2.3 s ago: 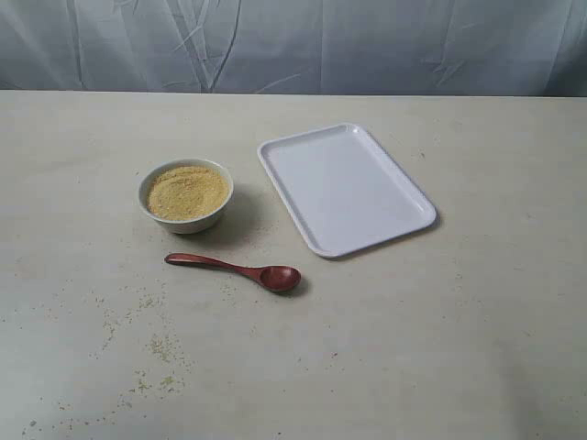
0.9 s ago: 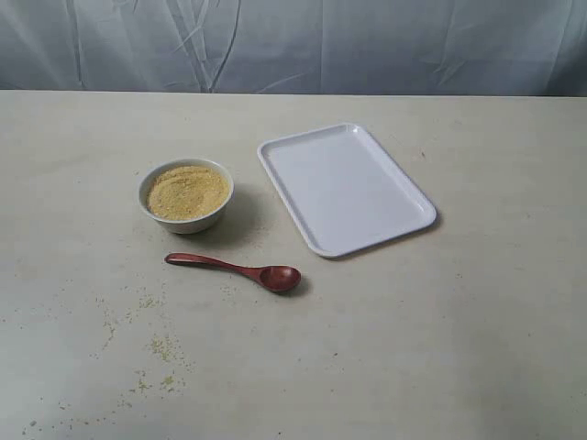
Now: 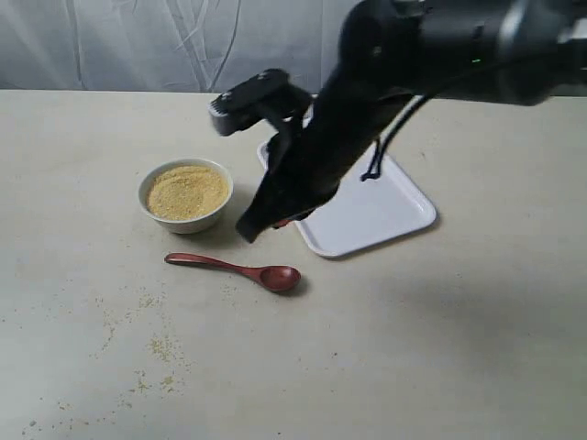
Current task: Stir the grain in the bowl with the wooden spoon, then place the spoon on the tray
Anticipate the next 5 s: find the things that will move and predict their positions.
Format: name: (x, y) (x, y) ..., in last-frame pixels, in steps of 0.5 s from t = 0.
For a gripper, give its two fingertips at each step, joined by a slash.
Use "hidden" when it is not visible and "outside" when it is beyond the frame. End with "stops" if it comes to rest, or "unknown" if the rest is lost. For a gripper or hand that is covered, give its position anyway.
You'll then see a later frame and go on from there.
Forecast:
dark red wooden spoon: (238, 270) (238, 270) (239, 270) (240, 269) (230, 240) (212, 194) (194, 147) (198, 161) (201, 173) stops
robot's right gripper: (272, 219)/(272, 219) (213, 271)/(219, 257) (212, 268)/(224, 243) (215, 270)/(219, 263) (174, 171)/(181, 164) (193, 77)/(202, 81) (209, 121)/(216, 127) (206, 136)/(220, 147) (228, 116)/(244, 124) (226, 119)/(247, 135) (212, 133)/(233, 147)

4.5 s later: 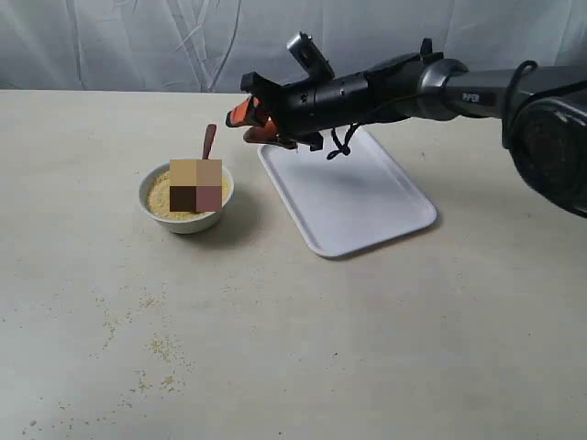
robot's right gripper: (226, 119)/(247, 135) (212, 133)/(233, 147) (201, 135)/(222, 148) (196, 137)/(217, 151) (203, 144)/(210, 149) (210, 150)/(210, 150) (231, 153)/(231, 153) (306, 152)/(306, 152) (397, 171)/(397, 171) (405, 183)/(405, 183) (392, 101)/(392, 101)

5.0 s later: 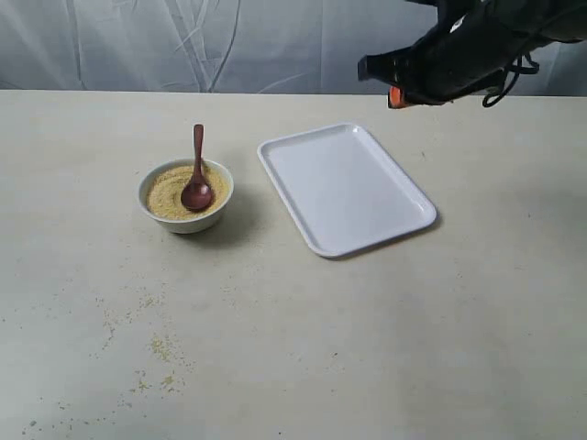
robot's right gripper: (392, 101)/(392, 101) (375, 44)/(376, 44) (259, 101)/(260, 101) (222, 128)/(229, 132) (202, 132)/(223, 142) (255, 116)/(266, 123) (295, 74)/(296, 74) (189, 171)/(189, 171) (197, 161)/(198, 161) (207, 189)/(208, 189) (190, 207)/(190, 206)

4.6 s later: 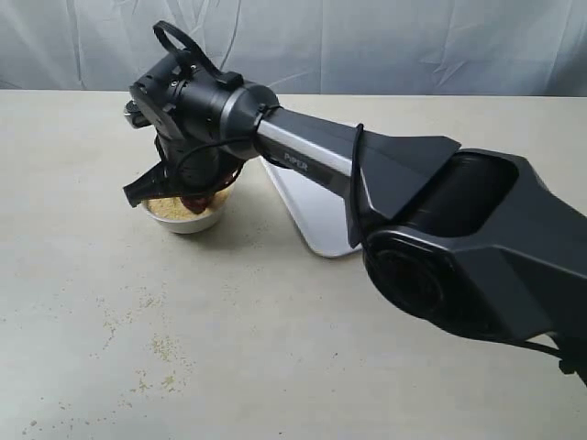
dark red wooden spoon: (197, 176) (196, 178) (194, 180) (193, 181) (193, 181) (194, 181) (198, 179) (201, 148) (194, 144) (207, 163) (204, 170)
robot's right gripper: (205, 196)/(205, 196) (186, 204)/(186, 204) (180, 186)/(181, 186) (184, 179)/(186, 178) (181, 155)/(208, 153) (181, 167)/(208, 166) (192, 170)/(200, 169) (209, 136)/(217, 137) (200, 135)/(207, 141) (214, 157)/(220, 162) (208, 162)/(214, 167)

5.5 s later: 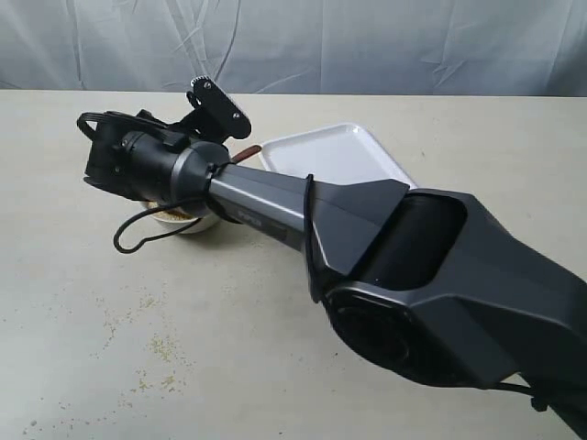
robot's right gripper: (196, 154)/(223, 181) (169, 132)/(209, 157) (150, 156)/(150, 156) (181, 152)/(181, 152) (236, 150)/(236, 150) (263, 165)/(263, 165) (350, 96)/(350, 96) (302, 168)/(302, 169) (276, 130)/(276, 130) (290, 150)/(290, 150) (343, 38)/(343, 38)

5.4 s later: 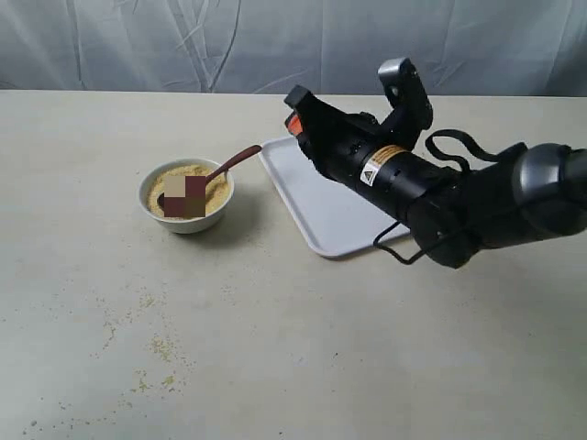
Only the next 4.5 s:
dark red wooden spoon: (205, 181) (205, 181) (205, 181) (202, 179) (203, 180) (205, 180) (205, 180) (201, 159) (198, 141) (187, 148)
robot's right gripper: (292, 122)/(292, 122) (247, 139)/(258, 155) (236, 142)/(250, 166) (236, 144)/(243, 156) (241, 152)/(241, 152) (235, 143)/(253, 170) (228, 131)/(244, 156) (232, 131)/(235, 136) (149, 56)/(156, 55) (166, 113)/(173, 111)

